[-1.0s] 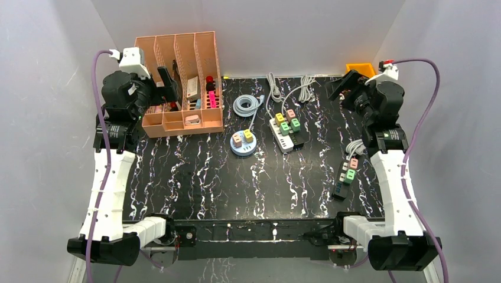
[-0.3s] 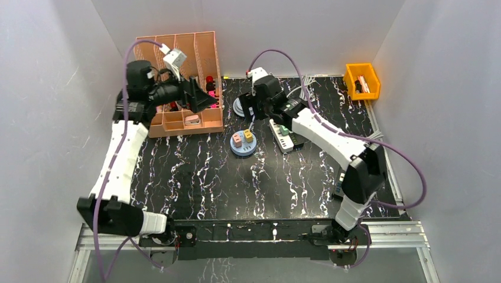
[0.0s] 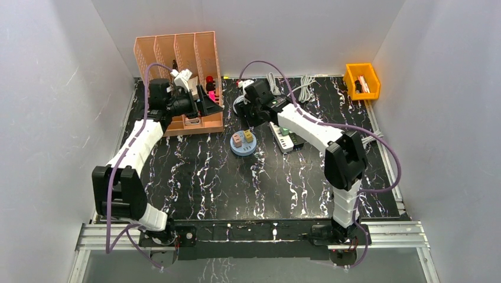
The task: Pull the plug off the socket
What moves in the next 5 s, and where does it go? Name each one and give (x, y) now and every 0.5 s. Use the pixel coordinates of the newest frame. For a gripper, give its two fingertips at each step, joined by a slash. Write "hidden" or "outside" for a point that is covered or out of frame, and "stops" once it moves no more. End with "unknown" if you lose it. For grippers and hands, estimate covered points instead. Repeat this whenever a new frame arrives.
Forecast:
yellow plug: (248, 136) (248, 136) (248, 136) (247, 128) (246, 118) (261, 130) (260, 150) (259, 162) (259, 175) stops
robot's left gripper: (209, 111)/(222, 108) (213, 129)/(229, 123) (219, 141)/(235, 137) (225, 144)/(240, 139) (229, 143)/(245, 139) (229, 142)/(245, 138) (227, 142)/(243, 137) (218, 141)/(233, 135) (201, 141)/(215, 132) (198, 142)/(213, 133) (204, 143)/(218, 134)
robot's right gripper: (243, 126)/(255, 121) (243, 135)/(253, 131) (248, 136)/(251, 135) (249, 136)/(253, 134) (255, 109)/(260, 107) (259, 143)/(263, 141) (254, 169)/(256, 168) (248, 148)/(261, 137) (231, 132)/(244, 124) (228, 136)/(238, 129) (231, 134)/(235, 132)

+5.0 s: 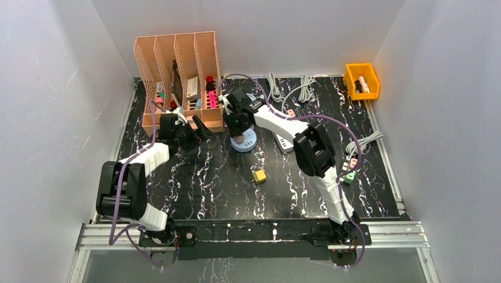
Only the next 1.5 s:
pink plug: (239, 138) (232, 131) (234, 131) (237, 125)
round blue power socket: (243, 140) (234, 136) stops
robot's left gripper: (200, 144)/(214, 134) (215, 142)/(226, 134) (224, 137)/(227, 134) (226, 126)/(230, 123)
robot's right gripper: (233, 136)/(237, 133) (223, 128)/(226, 126) (225, 128)/(228, 126) (233, 117)/(236, 116)

